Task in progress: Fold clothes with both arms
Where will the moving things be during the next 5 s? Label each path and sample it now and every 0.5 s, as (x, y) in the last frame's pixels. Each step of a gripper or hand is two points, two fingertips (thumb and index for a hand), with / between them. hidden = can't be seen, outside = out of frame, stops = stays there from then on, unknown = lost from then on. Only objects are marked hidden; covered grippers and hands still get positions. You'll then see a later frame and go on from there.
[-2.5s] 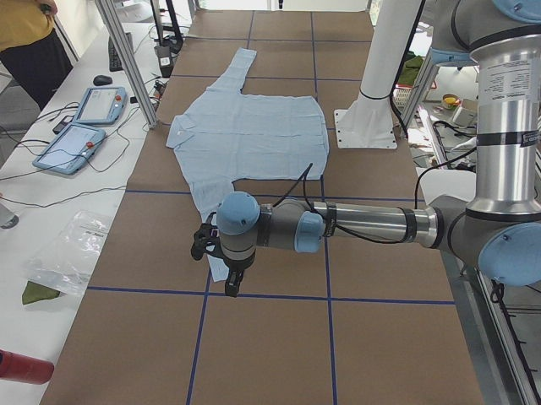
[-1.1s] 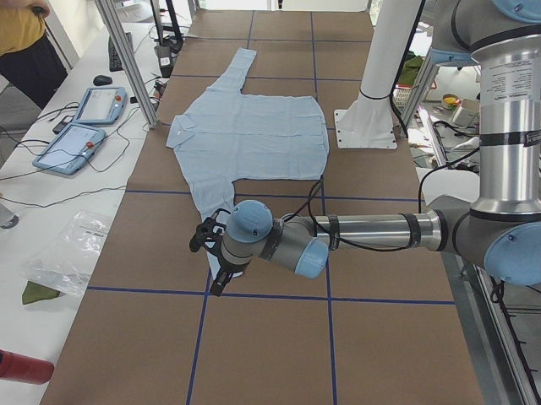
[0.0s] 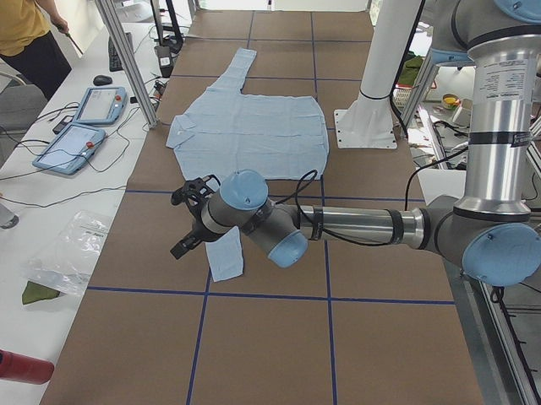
person's hand: (67, 31)/(67, 35) (79, 24)/(80, 29) (91, 17)/(94, 22) outside outside outside outside outside outside outside outside
robot's left gripper: (180, 255)/(205, 236) (162, 236)/(187, 217) (162, 237)/(187, 218) stops
robot's right gripper: (270, 6)/outside (265, 6)/outside (252, 22)/(251, 16) (244, 40)/(241, 33) (240, 47)/(237, 39) (241, 49)/(238, 42) (243, 50)/(241, 44) stops

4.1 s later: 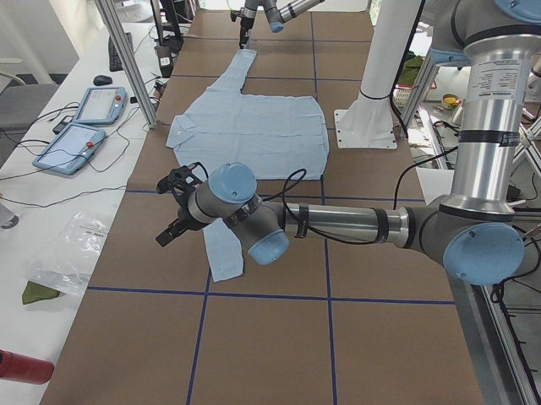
robot's right gripper: (241, 50)/(240, 47) (241, 50)/(240, 48) (241, 50)/(241, 49) (240, 47)/(240, 47) (232, 39)/(232, 39) (219, 38)/(219, 38) (207, 55)/(207, 55) (199, 80)/(199, 80) (208, 101)/(208, 101) (213, 110)/(213, 110) (213, 113)/(213, 113)

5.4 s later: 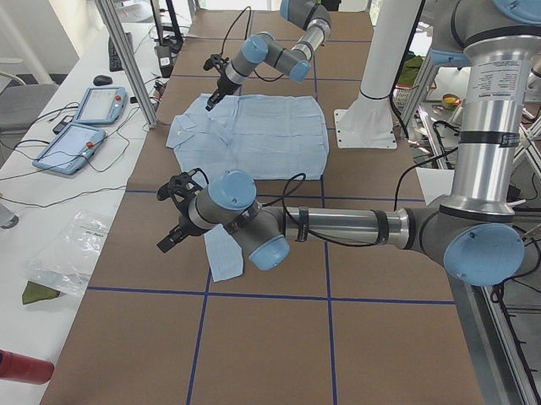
robot's left gripper: (164, 245)/(189, 225) (164, 252)/(188, 232) (179, 236)/(202, 218) (202, 240)/(221, 221) (219, 268)/(236, 248) (231, 279)/(246, 261) (236, 274)/(246, 261) (236, 274)/(245, 263) (235, 272)/(242, 264) stops
robot's right gripper: (207, 110)/(209, 108) (193, 100)/(204, 92) (200, 77)/(208, 68) (224, 41)/(225, 33) (237, 34)/(236, 27) stops

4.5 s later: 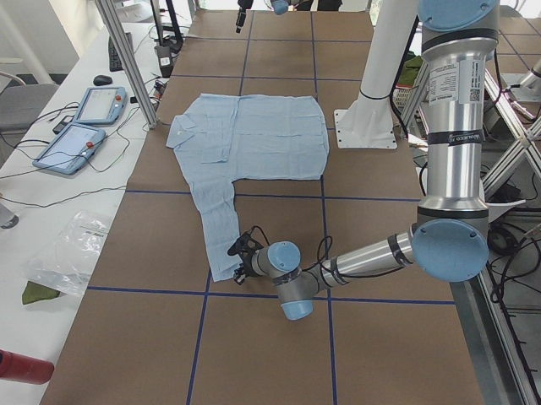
light blue shirt: (243, 148) (243, 148) (243, 148) (243, 148) (243, 147) (243, 147) (244, 145) (245, 143) (246, 140) (247, 137) (249, 136)
robot's left gripper: (237, 272)/(242, 266) (238, 273)/(243, 267) (239, 273)/(243, 269) (239, 274)/(243, 269) (241, 272)/(244, 269) (242, 260)/(243, 260) (228, 221)/(228, 221) (207, 170)/(207, 170) (218, 125)/(219, 125) (226, 98)/(226, 98) (240, 95)/(240, 95)

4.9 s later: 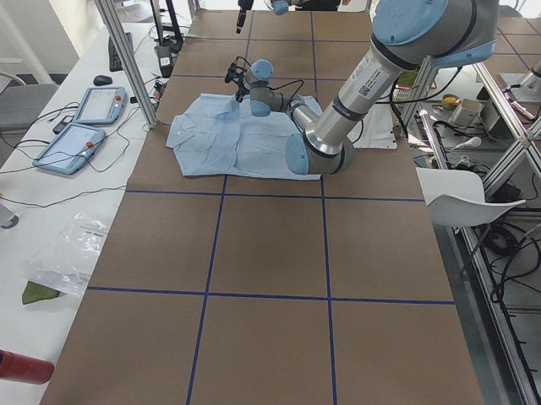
robot's left gripper: (237, 95)/(237, 95) (250, 98)/(252, 93) (242, 106)/(250, 91) (239, 122)/(250, 108) (257, 154)/(268, 138) (288, 183)/(294, 164) (305, 178)/(307, 161) (308, 175)/(309, 163) (315, 176)/(316, 164) (318, 178)/(318, 168) (318, 180)/(318, 172)
robot's right gripper: (238, 34)/(238, 28) (238, 35)/(238, 28) (237, 36)/(238, 30) (247, 55)/(249, 50) (284, 73)/(286, 67) (306, 83)/(308, 76) stops

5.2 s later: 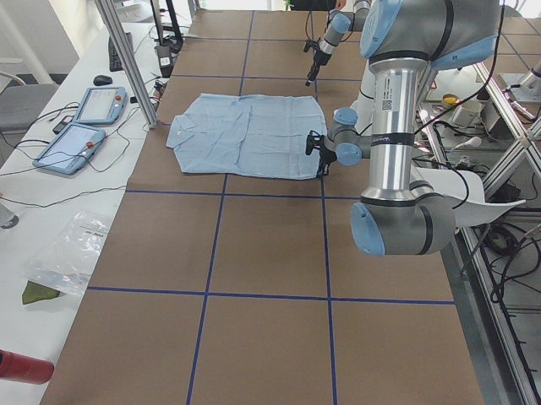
light blue shirt: (249, 136) (249, 135) (249, 135) (249, 135) (249, 135) (249, 135) (249, 135) (249, 135) (254, 132) (259, 128) (264, 126)
robot's left gripper: (318, 177)/(318, 175) (317, 171)/(317, 171) (317, 168)/(317, 168) (315, 167)/(315, 167) (315, 166)/(315, 166) (315, 166)/(315, 166) (315, 166)/(315, 166) (315, 166)/(315, 166) (316, 161)/(316, 161) (328, 133)/(328, 133) (319, 114)/(319, 114)
robot's right gripper: (306, 87)/(308, 79) (306, 87)/(307, 79) (307, 90)/(309, 83) (309, 97)/(310, 92) (311, 99)/(311, 94) (312, 100)/(312, 97) (312, 100)/(312, 98) (311, 99)/(311, 98) (311, 95)/(311, 95) (330, 70)/(330, 70) (323, 58)/(323, 58)

